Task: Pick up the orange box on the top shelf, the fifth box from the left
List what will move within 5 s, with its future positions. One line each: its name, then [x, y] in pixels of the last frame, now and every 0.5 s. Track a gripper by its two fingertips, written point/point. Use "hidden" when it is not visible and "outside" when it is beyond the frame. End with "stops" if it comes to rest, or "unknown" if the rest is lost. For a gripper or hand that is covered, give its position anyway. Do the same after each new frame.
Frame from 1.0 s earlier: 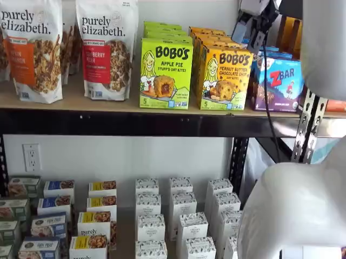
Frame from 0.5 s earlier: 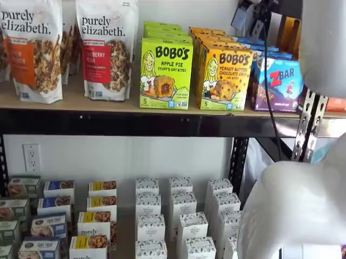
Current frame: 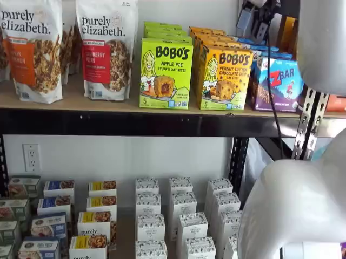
robot gripper: [257, 42]/[241, 28] [256, 44]/[242, 25] [253, 44]/[238, 27] [252, 47]/[237, 32] [250, 50]/[236, 37] [249, 52]/[236, 41] [250, 56]/[236, 46] [250, 62]/[236, 51] [247, 67]/[234, 55] [244, 72]/[232, 60] [242, 74]/[230, 62]

